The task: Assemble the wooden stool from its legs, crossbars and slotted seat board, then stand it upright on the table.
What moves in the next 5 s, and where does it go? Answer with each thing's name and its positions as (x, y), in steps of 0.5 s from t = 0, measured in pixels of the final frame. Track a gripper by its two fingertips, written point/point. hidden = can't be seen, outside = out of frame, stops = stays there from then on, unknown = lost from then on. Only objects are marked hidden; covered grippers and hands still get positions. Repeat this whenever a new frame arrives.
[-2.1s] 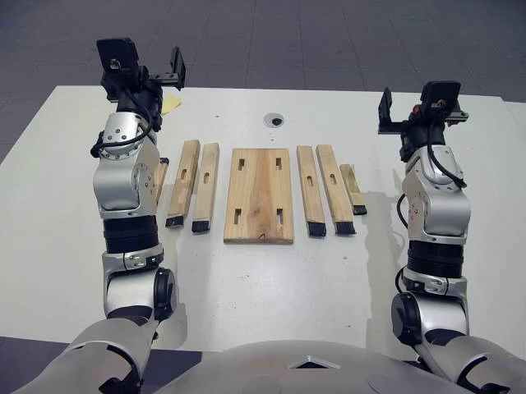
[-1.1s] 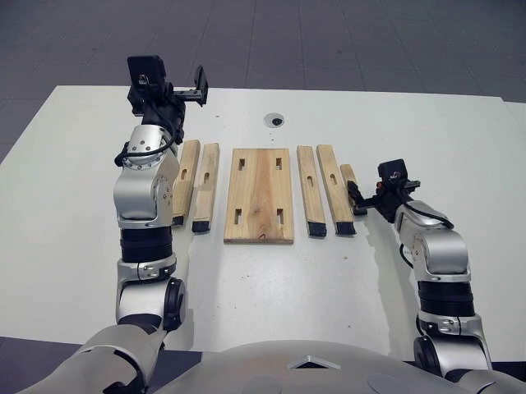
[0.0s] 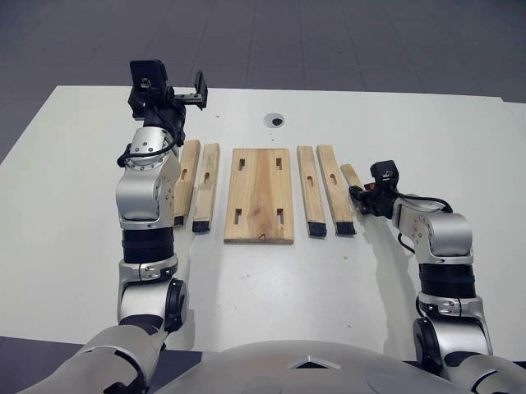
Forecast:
short wooden crossbar: (356, 188) (359, 145) (360, 74) (327, 72) (311, 90) (308, 93) (306, 92) (280, 97) (221, 119) (162, 141) (167, 150)
left gripper: (137, 72)/(201, 71) (171, 64)/(226, 55) (228, 48)/(269, 26) (275, 60)/(312, 36) (288, 59)/(321, 34) (297, 67)/(316, 52) (299, 63)/(306, 56) (271, 69)/(278, 63) (208, 94)/(215, 90) (145, 119)/(153, 117) (150, 128)/(157, 126)
right gripper: (351, 187)/(364, 183) (352, 148)/(368, 142) (351, 84)/(372, 75) (318, 86)/(339, 75) (303, 102)/(321, 89) (301, 104)/(319, 92) (300, 104)/(318, 91) (307, 103)/(333, 89) (325, 104)/(367, 89) (344, 104)/(401, 89) (342, 106)/(399, 90)

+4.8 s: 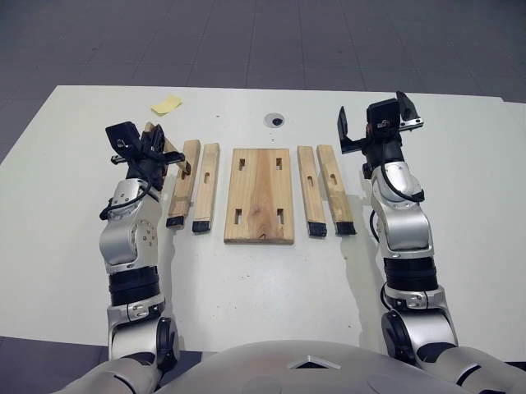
short wooden crossbar: (168, 149) (164, 153) (167, 154) (168, 156) (168, 158) (162, 158) (158, 159) (156, 159) (156, 159) (147, 172) (139, 184)
slotted wooden leg: (183, 184) (183, 184) (183, 185) (182, 185) (182, 185) (175, 187) (174, 188) (174, 188) (174, 188) (170, 189) (167, 189)
left gripper: (151, 126)/(159, 124) (147, 130)/(155, 129) (153, 132)/(161, 130) (156, 135)/(165, 134) (157, 138)/(166, 136) (162, 173)/(178, 172) (134, 163)/(176, 161) (70, 80)/(139, 71) (93, 93)/(150, 88) (103, 100)/(160, 96) (112, 107)/(170, 104)
right gripper: (342, 107)/(399, 91) (343, 105)/(400, 89) (343, 110)/(399, 95) (344, 108)/(401, 93) (341, 89)/(402, 72) (339, 84)/(399, 67) (340, 83)/(400, 67) (341, 83)/(401, 67) (336, 85)/(395, 69) stops

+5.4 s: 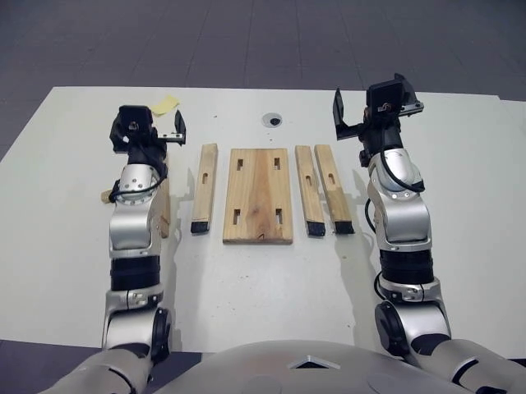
short wooden crossbar: (131, 194) (135, 195) (138, 195) (141, 196) (156, 188) (168, 182) (168, 182) (166, 180) (164, 169) (163, 165) (161, 163)
slotted wooden leg: (164, 190) (167, 189) (170, 187) (173, 186) (188, 184) (200, 182) (200, 182) (198, 181) (194, 175) (192, 173) (191, 171)
left gripper: (120, 112)/(178, 110) (121, 131)/(175, 134) (122, 149)/(171, 158) (123, 167)/(167, 181) (145, 152)/(186, 175) (162, 141)/(204, 168) (164, 155)/(213, 169) (161, 195)/(203, 197) (174, 191)/(190, 192) (158, 190)/(188, 190) (164, 191)/(189, 192)
right gripper: (338, 88)/(396, 73) (339, 92)/(397, 78) (339, 97)/(398, 83) (340, 102)/(399, 88) (340, 102)/(398, 88) (340, 102)/(398, 89) (339, 105)/(396, 91) (336, 111)/(392, 96) (335, 109)/(391, 95) stops

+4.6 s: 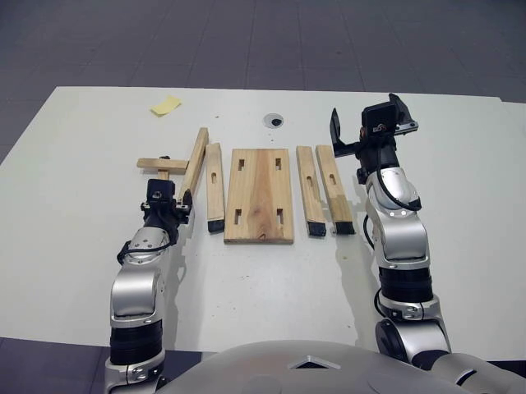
short wooden crossbar: (163, 164) (160, 163) (157, 162) (150, 112) (149, 62) (175, 62) (184, 62) (192, 62) (197, 56) (256, 29) (318, 29)
slotted wooden leg: (192, 172) (191, 171) (189, 170) (192, 133) (199, 96) (218, 98) (227, 97) (230, 99) (238, 89) (291, 55) (353, 53)
left gripper: (154, 190)/(188, 190) (166, 192)/(189, 192) (178, 194)/(190, 195) (175, 165)/(188, 171) (173, 135)/(188, 147) (189, 135)/(203, 149) (194, 135)/(207, 150) (196, 135)/(209, 150) (196, 128)/(214, 149) (209, 134)/(236, 162) (251, 190)/(248, 236)
right gripper: (334, 108)/(390, 94) (332, 107)/(387, 94) (329, 106)/(384, 94) (305, 74)/(323, 47) (275, 41)/(255, 0) (240, 39)/(218, 1) (236, 46)/(223, 28) (248, 49)/(239, 38) (258, 35)/(251, 25) (328, 0)/(321, 0) (398, 0)/(390, 0)

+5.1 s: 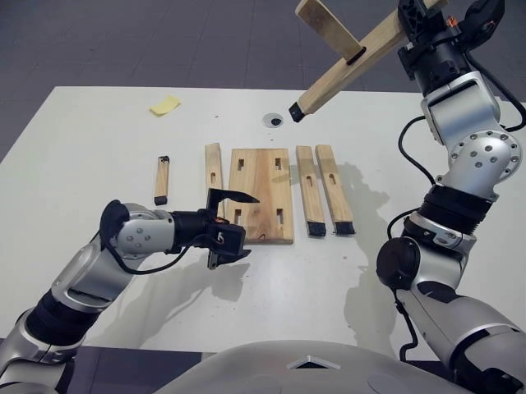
short wooden crossbar: (330, 29) (319, 38) (310, 71) (305, 93) (299, 116) (291, 136) (274, 146) (271, 157) (275, 153) stops
slotted wooden leg: (366, 53) (353, 66) (347, 88) (342, 106) (337, 125) (330, 139) (317, 136) (312, 141) (317, 136) stops
slotted wooden seat board: (260, 195) (263, 183) (261, 170) (261, 170) (261, 170) (261, 170) (261, 169) stops
left gripper: (259, 201)/(251, 251) (272, 184)/(268, 230) (275, 140)/(293, 189) (225, 122)/(257, 149) (174, 103)/(221, 110) (132, 83)/(191, 72) (125, 64)/(186, 45) (136, 55)/(199, 39) (158, 47)/(223, 33) (144, 48)/(210, 33) (101, 48)/(167, 28)
right gripper: (413, 0)/(404, 0) (399, 16)/(390, 7) (387, 41)/(377, 35) (380, 63)/(369, 58) (372, 84)/(361, 80) (362, 100)/(349, 97) (341, 97)/(324, 95) (332, 108)/(311, 109) (338, 116)/(306, 120) (352, 132)/(308, 136) (377, 159)/(329, 167)

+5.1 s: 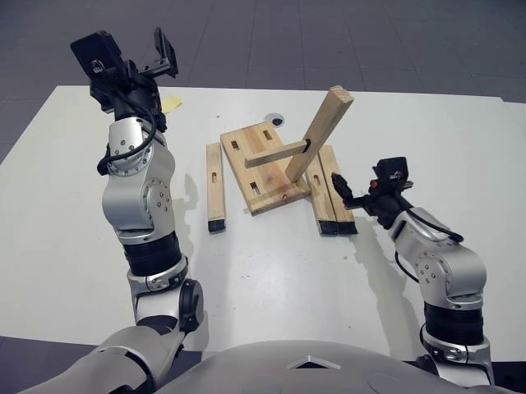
slotted wooden leg: (337, 190) (345, 188) (346, 188) (364, 129) (381, 71) (399, 12) (372, 19) (345, 26) (323, 31) (322, 31) (314, 38)
left gripper: (92, 48)/(158, 27) (120, 61)/(182, 44) (128, 72)/(188, 57) (168, 48)/(227, 38) (207, 24)/(265, 19) (247, 0)/(304, 0) (244, 0)/(297, 0) (241, 0)/(289, 0) (241, 0)/(284, 0) (252, 0)/(284, 0) (260, 0)/(279, 0)
right gripper: (382, 164)/(334, 173) (379, 185)/(339, 196) (365, 190)/(335, 200) (377, 127)/(346, 134) (390, 63)/(357, 67) (403, 0)/(367, 0) (384, 13)/(349, 23) (365, 27)/(330, 47) (350, 38)/(315, 66) (347, 41)/(313, 69) (341, 46)/(308, 75)

